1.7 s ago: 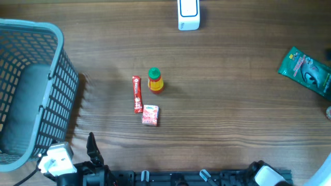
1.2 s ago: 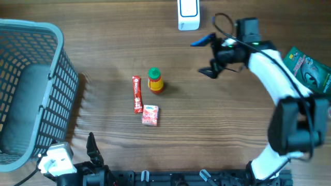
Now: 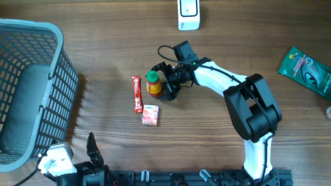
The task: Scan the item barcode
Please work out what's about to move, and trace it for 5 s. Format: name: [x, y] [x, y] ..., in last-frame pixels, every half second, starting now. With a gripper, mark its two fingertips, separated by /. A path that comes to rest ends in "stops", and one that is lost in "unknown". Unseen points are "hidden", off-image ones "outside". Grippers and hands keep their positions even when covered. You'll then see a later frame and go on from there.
red sauce bottle with yellow label and green cap: [154, 85] [157, 89] [182, 96] [181, 95] [180, 91] [193, 87] [223, 84] [211, 64] [191, 18] [217, 18] [301, 49]
robot's right gripper: [147, 77]/[157, 97] [147, 82]/[154, 93] [174, 88]/[184, 98] [164, 87]/[170, 101] [163, 81]/[167, 94] [174, 75]/[183, 86] [218, 77]/[226, 89] [212, 48]/[222, 58] outside/[203, 5] outside/[218, 9] [320, 46]/[322, 60]

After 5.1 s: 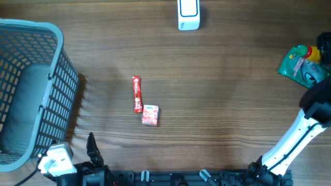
red sauce bottle with yellow label and green cap: [314, 54] [320, 88] hidden [320, 88] stops
small pink tissue pack: [150, 115] [150, 115] [150, 115] [150, 115] [150, 115] [150, 115] [150, 116] [157, 109] [169, 96] [172, 97] [169, 99]
robot's right gripper: [320, 49]/[322, 62] outside [243, 31]/[264, 52] [160, 73]/[184, 83] [162, 84]/[178, 72] [149, 111]/[153, 99] [150, 111]/[151, 107] [152, 112]/[152, 112] [193, 96]/[193, 96] [183, 98]/[184, 98] [176, 100]/[176, 100]

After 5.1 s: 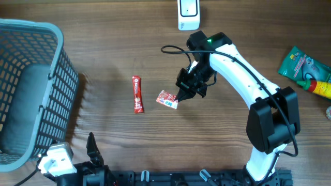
small pink tissue pack: [167, 100] [168, 100] [192, 53] [187, 10] [183, 2] hidden hidden hidden hidden hidden hidden
red coffee stick sachet: [137, 94] [137, 94] [137, 94] [137, 94] [137, 94] [137, 94] [137, 94] [137, 94] [137, 94] [137, 94] [153, 96]
robot's right gripper: [176, 100]/[177, 100] [176, 100]/[177, 100] [198, 64]/[198, 64] [197, 12]/[197, 13] [191, 4]/[191, 4] outside outside [260, 16]/[268, 36] [131, 77]/[155, 72] [131, 92]/[143, 90] [141, 95]/[141, 95]

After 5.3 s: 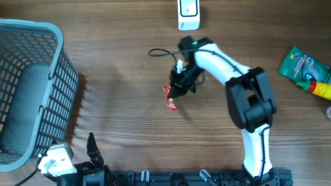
red coffee stick sachet: [170, 98] [175, 94] [168, 81] [173, 86] [205, 63] [201, 20] [216, 20] [276, 61] [285, 80] [291, 96] [293, 104]
robot's right gripper: [168, 98]/[168, 98] [170, 90]/[170, 90] [166, 80]/[166, 80] [170, 85]/[170, 85] [208, 60]/[208, 60] [208, 12]/[209, 12] [200, 8]/[200, 9] [283, 62]/[283, 62] [320, 102]/[320, 105] [294, 50]/[302, 64] [239, 40]/[269, 47]

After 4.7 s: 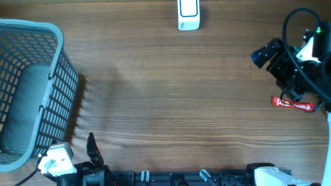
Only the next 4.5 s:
robot's left gripper: [57, 140]/[91, 134] [57, 140]/[91, 134] [57, 140]/[91, 133] [57, 140]/[91, 134] [57, 140]/[91, 134] [65, 113]/[98, 109] [78, 100]/[106, 97] [83, 100]/[110, 98] stops
robot's right gripper: [253, 55]/[277, 78] [230, 55]/[261, 49] [235, 96]/[265, 86] [234, 97]/[259, 94] [234, 97]/[259, 94] [234, 97]/[259, 94] [234, 97]/[259, 94] [234, 97]/[259, 94] [234, 97]/[262, 93] [234, 97]/[262, 93]

